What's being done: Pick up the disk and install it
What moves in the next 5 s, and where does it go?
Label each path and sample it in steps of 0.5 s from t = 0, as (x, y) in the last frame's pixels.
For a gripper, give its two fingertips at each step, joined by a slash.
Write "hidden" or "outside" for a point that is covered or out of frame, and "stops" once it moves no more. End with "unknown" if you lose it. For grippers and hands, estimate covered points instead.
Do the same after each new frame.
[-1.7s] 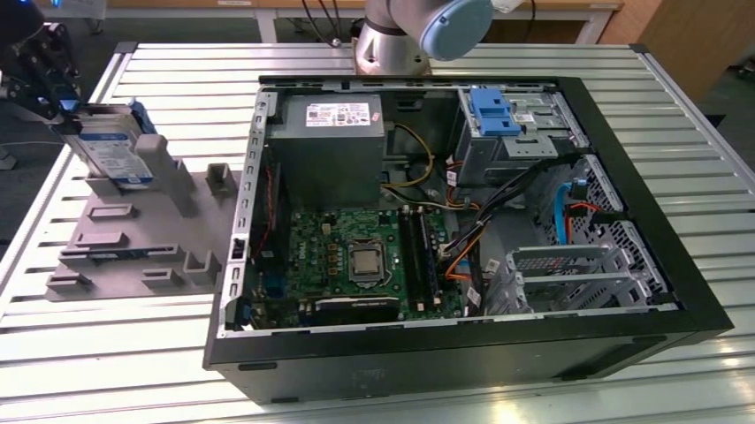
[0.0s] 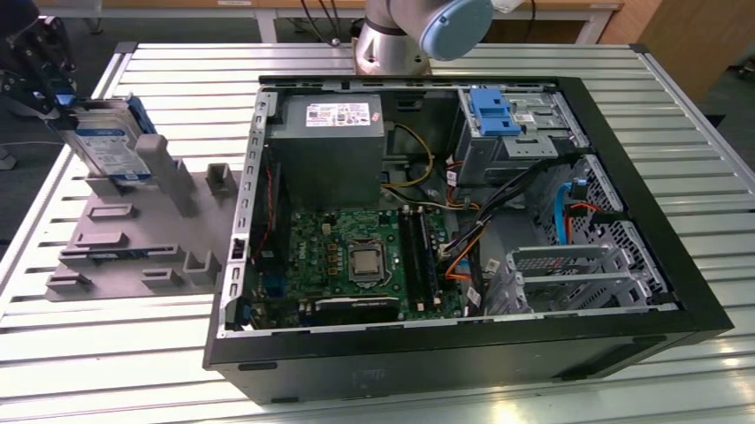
gripper: (80, 114)/(71, 129) (78, 112)/(70, 127) (77, 110)/(68, 125) (76, 109)/(67, 123) (75, 107)/(66, 122) (74, 106)/(65, 121) (73, 105)/(65, 120) stops

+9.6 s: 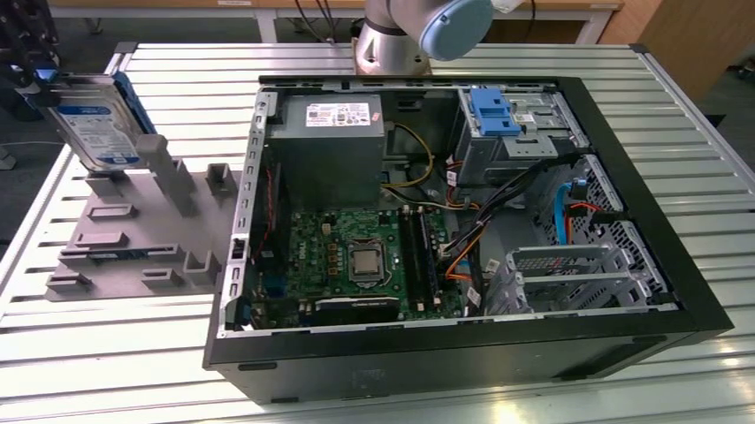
hard disk in blue caddy: (100, 122) (99, 121) (97, 119) (96, 117) (95, 115) (94, 113) (92, 110) (91, 109) (89, 106) stops
gripper: (64, 92)/(54, 107) (62, 90)/(53, 105) (61, 88)/(51, 103) (59, 85)/(49, 100) (57, 82)/(46, 97) (55, 80)/(45, 95) (53, 77)/(43, 92) (52, 75)/(41, 90) (50, 73)/(40, 88) stops

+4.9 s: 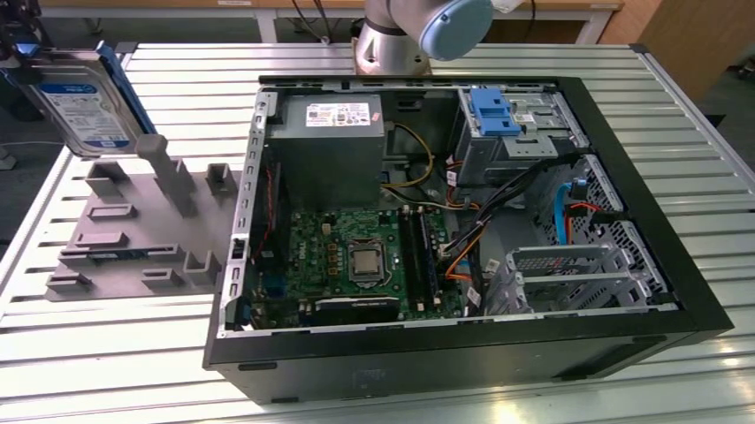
hard disk in blue caddy: (87, 104) (87, 102) (85, 100) (84, 98) (82, 95) (80, 93) (79, 90) (77, 88) (76, 86) (74, 83) (72, 80)
gripper: (47, 69)/(37, 84) (46, 67)/(35, 82) (45, 65)/(34, 80) (43, 63)/(32, 78) (41, 61)/(30, 76) (39, 58)/(28, 73) (37, 55)/(26, 70) (35, 52)/(24, 67) (33, 50)/(22, 64) (31, 46)/(19, 61) (29, 43)/(17, 58)

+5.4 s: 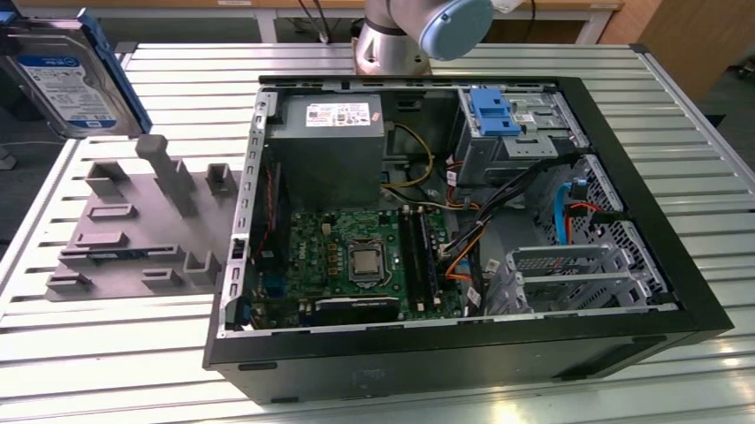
hard disk in blue caddy: (71, 78) (69, 74) (66, 71) (64, 67) (62, 63) (59, 60) (57, 56) (55, 52) (52, 48) (50, 44) (47, 40)
gripper: (27, 41)/(15, 56) (25, 38)/(12, 53) (21, 33)/(9, 48) (18, 28)/(5, 43) (15, 24)/(2, 39) (12, 20)/outside (9, 15)/outside (5, 10)/outside (2, 6)/outside outside outside

